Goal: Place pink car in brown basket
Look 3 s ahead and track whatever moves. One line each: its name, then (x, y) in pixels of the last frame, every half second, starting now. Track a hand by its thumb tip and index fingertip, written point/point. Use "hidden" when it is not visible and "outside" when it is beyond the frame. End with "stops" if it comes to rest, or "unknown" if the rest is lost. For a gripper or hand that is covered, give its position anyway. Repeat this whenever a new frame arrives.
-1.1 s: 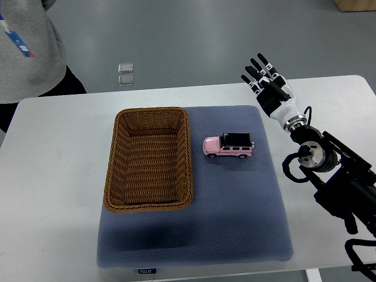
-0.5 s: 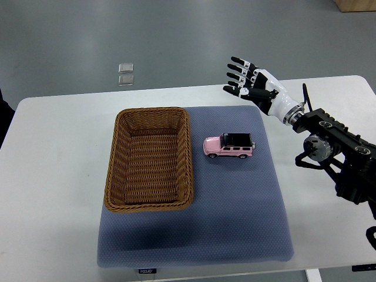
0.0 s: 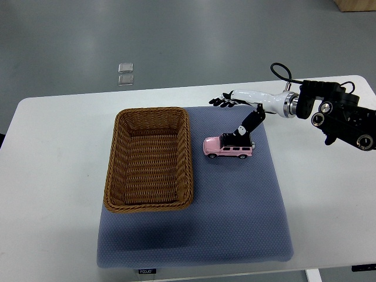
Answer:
pink toy car: (229, 145) (228, 145) (228, 144) (228, 133) (212, 110) (159, 123) (146, 147)
white and black robot hand: (237, 133)/(211, 103) (237, 142)/(217, 115) (237, 150)/(222, 126) (237, 142)/(225, 120) (224, 120)/(212, 95) (173, 131)/(158, 105) (159, 156)/(143, 130)

